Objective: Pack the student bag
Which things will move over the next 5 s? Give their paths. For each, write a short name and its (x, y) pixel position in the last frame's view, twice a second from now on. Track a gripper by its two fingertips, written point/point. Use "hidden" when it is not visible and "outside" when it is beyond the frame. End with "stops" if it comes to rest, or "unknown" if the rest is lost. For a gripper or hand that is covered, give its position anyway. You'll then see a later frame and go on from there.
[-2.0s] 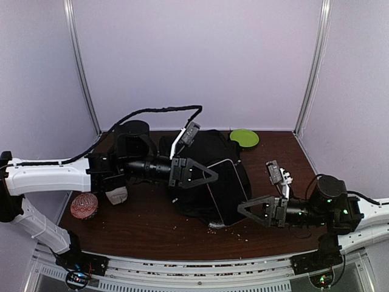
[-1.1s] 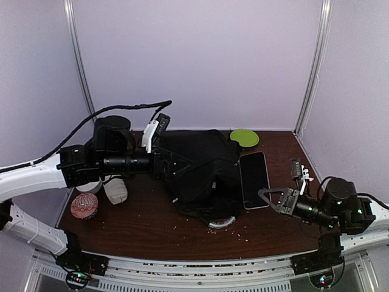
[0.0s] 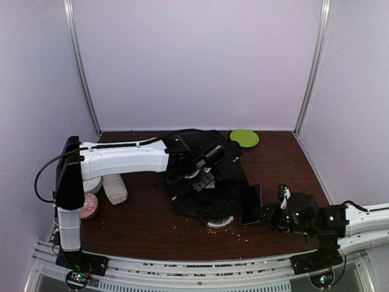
black backpack: (207, 175) (207, 174) (206, 174) (202, 175) (201, 175) (201, 175) (201, 176) (199, 179) stops
black tablet with pink edge: (252, 204) (243, 197) (235, 195) (224, 197) (217, 197) (213, 199) (212, 198) (211, 200) stops
left gripper: (208, 188)/(211, 185) (207, 183)/(211, 180) (204, 182)/(207, 179) (198, 185)/(201, 182) (196, 186)/(199, 182) (196, 186)/(199, 183) (196, 188)/(199, 185) (197, 195)/(202, 191) (174, 189)/(178, 184) (135, 181)/(142, 177) (110, 187)/(128, 183)
right gripper: (254, 214)/(255, 211) (246, 205)/(247, 203) (237, 202)/(238, 199) (226, 200)/(227, 198) (223, 196)/(224, 194) (224, 199)/(225, 195) (217, 203)/(217, 198) (219, 207)/(219, 202) (231, 213)/(232, 209) (241, 206)/(242, 203) (246, 201)/(247, 198)

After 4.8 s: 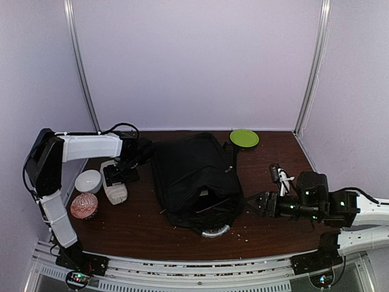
cream quilted pencil case: (114, 182) (114, 182) (122, 173) (163, 140) (205, 154) (213, 158) (215, 161) (216, 163) (253, 167) (255, 200) (246, 227)
left gripper: (109, 186)/(128, 182) (112, 189)/(126, 186) (121, 181)/(131, 178) (164, 158)/(160, 155) (197, 174)/(193, 170) (204, 178)/(200, 173) (207, 180)/(202, 176) (208, 182)/(204, 178) (203, 193)/(197, 187) (204, 197)/(203, 193) (200, 193)/(202, 190)
right gripper: (246, 201)/(247, 199) (246, 200)/(247, 197) (246, 197)/(247, 194) (247, 185)/(249, 183) (244, 166)/(248, 162) (230, 157)/(236, 153) (221, 154)/(227, 151) (222, 159)/(225, 156) (262, 163)/(264, 161) (263, 196)/(265, 194) (253, 221)/(255, 219)

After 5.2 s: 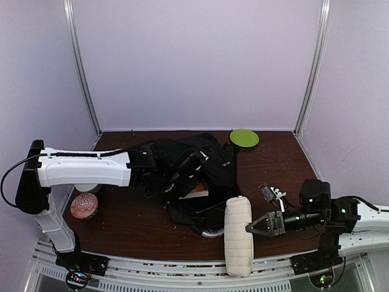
black backpack: (198, 182) (203, 184) (206, 187) (209, 188) (210, 187) (211, 186) (211, 187) (212, 188) (211, 190) stops
black tablet with pink edge: (208, 203) (208, 211) (215, 211) (218, 212) (217, 213) (218, 213) (220, 213) (222, 213) stops
cream quilted pencil case: (239, 236) (218, 232) (209, 215) (209, 199) (213, 186) (214, 181) (216, 180) (219, 182) (222, 185) hidden hidden
left gripper: (196, 188)/(198, 185) (195, 182)/(197, 179) (197, 183)/(199, 180) (200, 183)/(202, 180) (204, 181)/(206, 178) (206, 179)/(208, 176) (208, 176)/(210, 173) (209, 177)/(211, 174) (191, 188)/(192, 183) (184, 186)/(185, 180) (186, 178)/(187, 172)
right gripper: (246, 229)/(247, 227) (225, 222)/(226, 221) (223, 203)/(224, 201) (224, 190)/(226, 188) (226, 184)/(228, 182) (223, 184)/(226, 180) (220, 191)/(222, 185) (233, 193)/(236, 188) (256, 182)/(259, 179) (258, 186)/(260, 183) (252, 195)/(253, 191)

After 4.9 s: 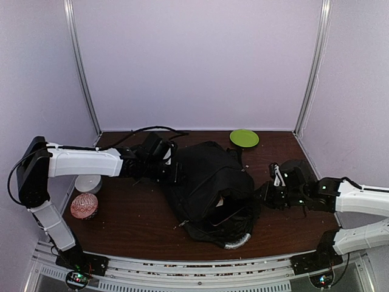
black backpack: (210, 191) (210, 191) (212, 191) (216, 191) (219, 190) (218, 190) (209, 186) (190, 175) stops
left gripper: (186, 178)/(187, 172) (186, 177)/(187, 172) (187, 176)/(187, 172) (189, 176)/(189, 173) (189, 177)/(189, 173) (178, 179)/(179, 175) (169, 191)/(169, 186) (161, 193)/(161, 188) (150, 183)/(149, 178) (139, 179)/(138, 175) (131, 186)/(129, 183)
right gripper: (253, 196)/(254, 192) (248, 188)/(249, 185) (247, 183)/(248, 181) (254, 184)/(255, 181) (261, 185)/(262, 182) (263, 191)/(265, 188) (251, 189)/(252, 186) (229, 169)/(230, 166) (241, 154)/(242, 149) (180, 196)/(180, 190) (168, 208)/(167, 204)

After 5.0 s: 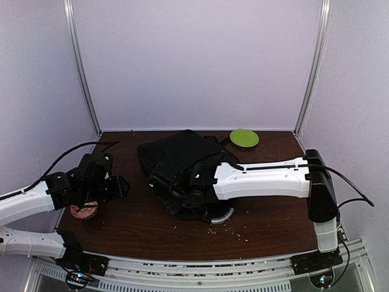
black backpack: (190, 175) (193, 175) (200, 173) (206, 172) stops
left gripper: (131, 187)/(129, 184) (137, 188)/(135, 185) (149, 189)/(148, 184) (170, 171)/(169, 166) (190, 189)/(190, 184) (199, 205)/(202, 200) (203, 209)/(205, 205) (205, 206)/(207, 203) stops
right gripper: (168, 209)/(166, 204) (183, 210)/(182, 207) (215, 213)/(214, 210) (237, 203)/(236, 200) (248, 198)/(249, 192) (256, 202)/(258, 197) (252, 205)/(253, 201) (245, 205)/(247, 201) (239, 205)/(240, 201) stops

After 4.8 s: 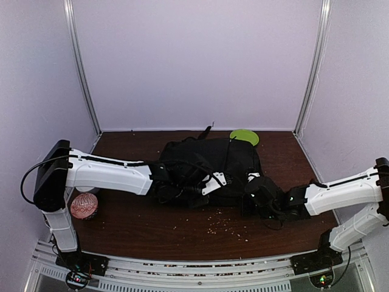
black backpack: (208, 172) (209, 173) (211, 177) (211, 178) (211, 178) (212, 178) (203, 177) (188, 172) stops
left gripper: (204, 203)/(206, 200) (205, 204)/(207, 201) (211, 209)/(213, 206) (210, 209)/(212, 206) (210, 208)/(212, 205) (209, 208)/(211, 205) (188, 204)/(190, 201) (169, 195)/(171, 192) (171, 194)/(172, 191) (174, 195)/(176, 192) (173, 199)/(176, 192)
right gripper: (238, 204)/(239, 202) (241, 204)/(242, 202) (247, 208)/(249, 206) (248, 210)/(249, 207) (249, 210)/(250, 207) (263, 206)/(264, 204) (242, 210)/(244, 207) (219, 207)/(220, 204) (228, 199)/(229, 196) (231, 194)/(233, 191) (232, 192)/(233, 187)

